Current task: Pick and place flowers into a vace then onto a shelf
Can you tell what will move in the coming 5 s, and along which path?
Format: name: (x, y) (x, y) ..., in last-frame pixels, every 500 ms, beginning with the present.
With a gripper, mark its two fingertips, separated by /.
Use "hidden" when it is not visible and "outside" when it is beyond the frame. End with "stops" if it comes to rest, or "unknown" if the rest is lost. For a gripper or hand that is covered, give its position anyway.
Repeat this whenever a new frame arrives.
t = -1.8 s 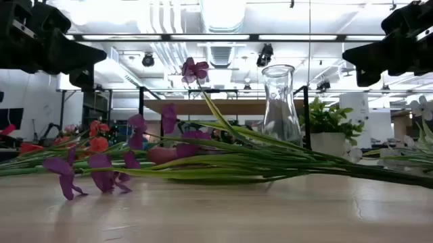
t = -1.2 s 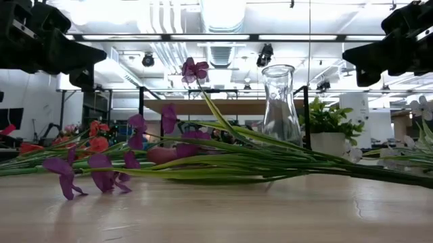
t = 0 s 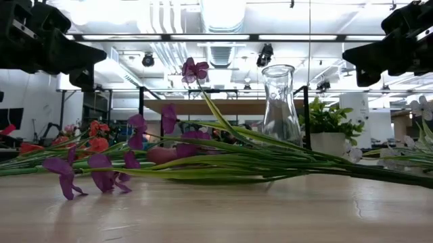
robot's left gripper: (104, 57)/(104, 57) (104, 57)/(104, 57) (104, 57)/(104, 57) (104, 57)/(104, 57) (106, 57)/(106, 57) (109, 56)/(109, 56) (110, 51)/(110, 51) (109, 45)/(109, 45) (106, 17)/(106, 17) (109, 28)/(109, 28) (107, 19)/(107, 19)
robot's right gripper: (344, 55)/(343, 56) (344, 55)/(343, 56) (344, 55)/(343, 56) (344, 54)/(343, 55) (343, 54)/(342, 55) (347, 10)/(344, 14) outside/(327, 3) outside/(307, 20) outside/(319, 15) (323, 6)/(343, 21) (397, 20)/(427, 24)

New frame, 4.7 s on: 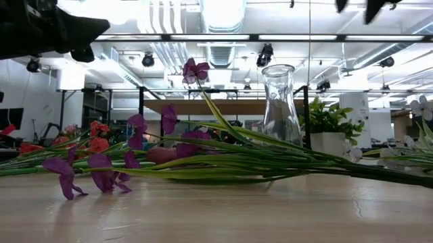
white flower bunch: (414, 153) (414, 153) (414, 153) (414, 153) (414, 153) (414, 153) (413, 153) (413, 151) (417, 144) (380, 89) (329, 28)
robot's right gripper: (345, 13)/(369, 23) (419, 28)/outside outside outside outside outside outside outside outside (420, 93)/(421, 93) (347, 38)/(348, 38)

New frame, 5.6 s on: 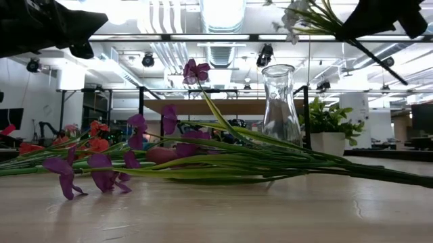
white flower bunch: (327, 24) (330, 19) (333, 9) (332, 3) (324, 3) (314, 3) (302, 2) (280, 1) (268, 2) (263, 3) (257, 7)
robot's left gripper: (107, 19)/(107, 19) outside outside (107, 12)/(107, 12) (112, 45)/(112, 45) (112, 59)/(112, 59) (102, 53)/(102, 53) (103, 54)/(103, 54) stops
robot's right gripper: (337, 38)/(337, 38) (344, 35)/(344, 35) (329, 15)/(329, 15) outside outside outside outside outside outside outside (249, 13)/(249, 13)

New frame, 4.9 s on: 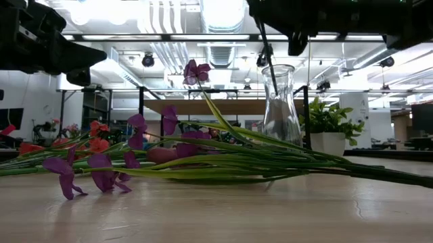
white flower bunch: (257, 5) (256, 14) (255, 16) (255, 19) (254, 25) (253, 40) stops
robot's right gripper: (249, 10)/(249, 10) (249, 25)/(249, 25) (245, 39)/(245, 39) (248, 42)/(248, 43) (254, 38)/(253, 41) (256, 33)/(255, 43) (277, 18)/(273, 33) outside outside (364, 13)/(344, 46) (359, 108)/(349, 122)

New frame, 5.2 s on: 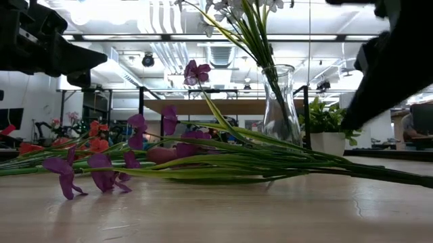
white flower bunch: (254, 43) (254, 43) (254, 43) (254, 43) (254, 43) (256, 43) (259, 44) (264, 41) (266, 41) (262, 41) (259, 41)
purple flower bunch: (220, 157) (220, 157) (220, 156) (216, 156) (193, 161) (281, 5) (391, 3) (387, 3) hidden hidden hidden
robot's right gripper: (355, 119)/(346, 130) (360, 190)/(348, 180) (350, 186)/(343, 179) (346, 178)/(343, 175) (351, 175)/(351, 174) outside outside outside outside outside outside

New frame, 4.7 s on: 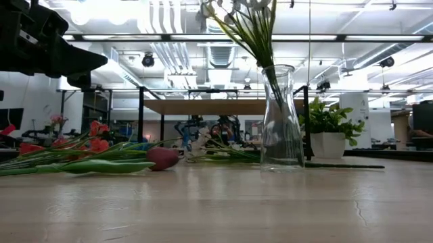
purple flower bunch: hidden hidden (352, 3) (323, 3) (279, 3) (271, 5) (268, 12) (267, 17) (267, 21) (267, 25) (267, 29)
robot's right gripper: outside outside outside outside outside (264, 5)/(264, 5) (263, 28)/(263, 28) (269, 45)/(269, 45) (269, 54)/(269, 54) (269, 50)/(269, 54) (271, 44)/(268, 56)

